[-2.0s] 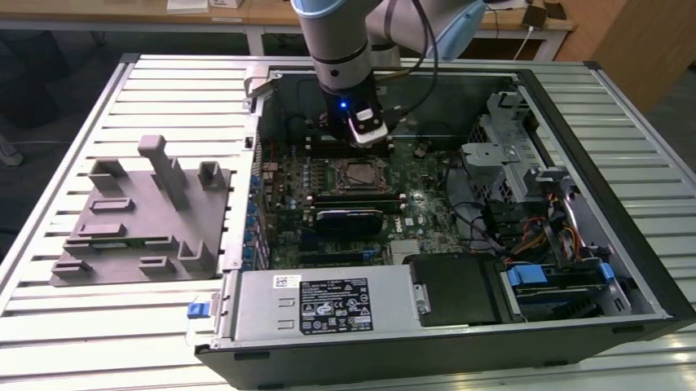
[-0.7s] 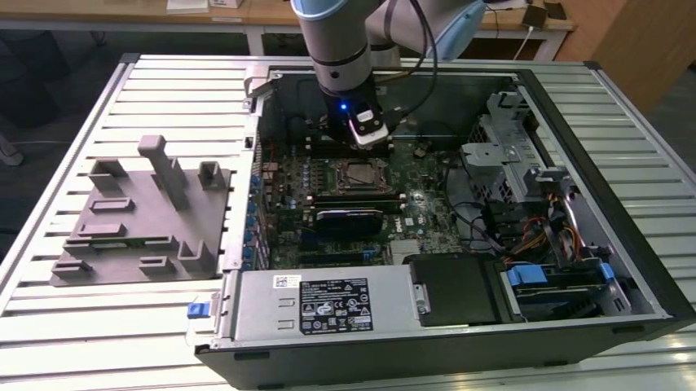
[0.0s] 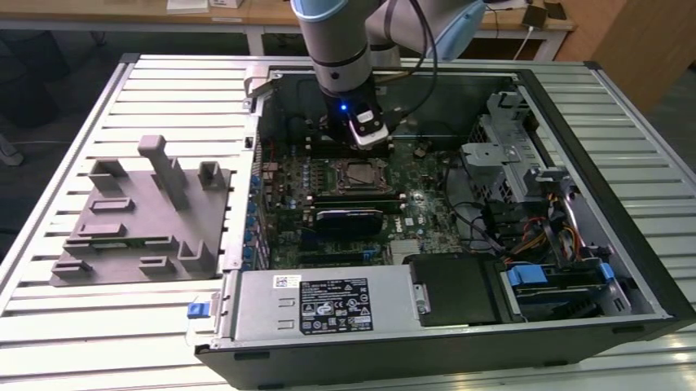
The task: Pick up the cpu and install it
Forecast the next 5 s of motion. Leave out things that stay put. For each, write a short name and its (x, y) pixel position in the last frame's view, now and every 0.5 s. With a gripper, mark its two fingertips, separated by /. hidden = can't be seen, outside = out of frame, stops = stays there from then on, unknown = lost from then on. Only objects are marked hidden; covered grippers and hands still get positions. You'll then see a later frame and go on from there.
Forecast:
gripper: (364, 160)/(363, 160) (364, 161)/(363, 161) (364, 160)/(364, 160) (364, 160)/(364, 160) (364, 158)/(364, 158) (365, 154)/(365, 154) (365, 149)/(365, 149) (366, 145)/(366, 145) (366, 145)/(365, 145) (359, 147)/(359, 147) (354, 149)/(354, 149)

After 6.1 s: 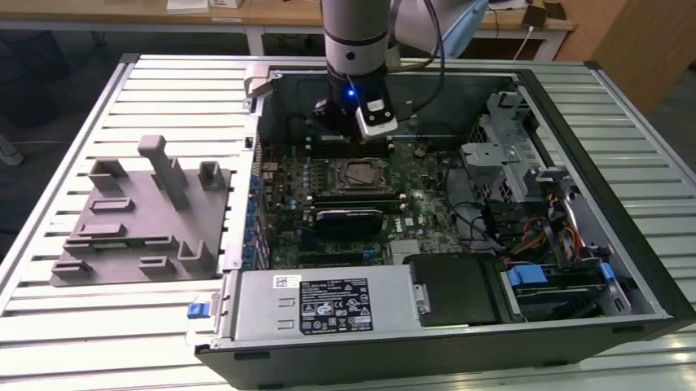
gripper: (356, 155)/(355, 155) (356, 158)/(356, 158) (358, 159)/(358, 159) (359, 163)/(359, 163) (359, 165)/(359, 165) (360, 167)/(360, 167) stops

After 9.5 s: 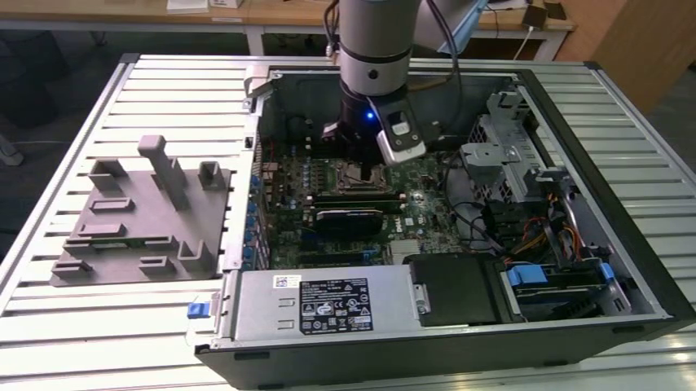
gripper: (365, 181)/(365, 181) (366, 184)/(365, 184) (364, 185)/(364, 185) (360, 186)/(359, 186) (354, 187)/(354, 187) (353, 187)/(353, 187) (353, 188)/(352, 188) (351, 190)/(350, 190) (347, 191)/(346, 191) (342, 191)/(342, 191) (341, 193)/(340, 193)

